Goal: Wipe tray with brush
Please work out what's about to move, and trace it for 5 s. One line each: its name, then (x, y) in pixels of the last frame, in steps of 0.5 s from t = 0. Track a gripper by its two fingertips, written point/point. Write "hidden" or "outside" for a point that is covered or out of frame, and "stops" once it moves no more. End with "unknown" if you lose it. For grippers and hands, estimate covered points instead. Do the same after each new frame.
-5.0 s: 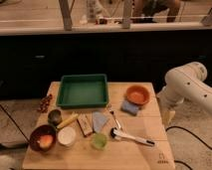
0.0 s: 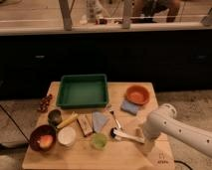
white dish brush: (132, 137) (130, 134) (128, 132) (127, 129) (125, 126) (123, 123) (122, 120) (120, 117) (118, 114) (116, 111) (115, 108)
robot's right gripper: (147, 152)/(139, 129) (146, 152)/(139, 129) (145, 151)/(140, 131) (144, 146)/(141, 135) (143, 142)/(143, 140) (144, 136)/(143, 134) (143, 129)/(143, 128) (142, 123)/(141, 122) (138, 118)/(138, 116) (131, 112)/(130, 111) (124, 108)/(124, 106)

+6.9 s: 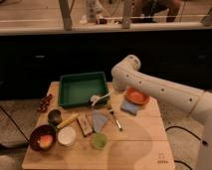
white dish brush: (106, 96) (107, 93) (106, 90) (104, 88) (103, 86) (102, 83) (101, 81) (100, 81) stops
robot's right gripper: (117, 94)/(116, 93) (117, 91)/(117, 90) (115, 90)/(115, 89) (113, 89)/(112, 87) (111, 85)/(111, 84) (110, 82)/(109, 81) (110, 82)/(110, 80) (110, 81)/(110, 80) (111, 81)/(110, 80) (110, 82)/(110, 81) (109, 83)/(109, 82)

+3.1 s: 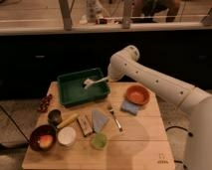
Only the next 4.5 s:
white dish brush: (100, 81) (100, 81) (100, 81) (99, 81) (99, 82) (98, 82) (98, 82) (98, 82) (97, 83) (96, 82)
robot's right gripper: (110, 81)/(109, 80) (110, 81)/(110, 80) (111, 81)/(110, 80) (111, 82)/(110, 81) (109, 83)/(109, 82) (108, 84)/(108, 83) (107, 84)/(106, 83) (105, 84)/(105, 83) (104, 84)/(104, 83) (105, 80)/(104, 79)

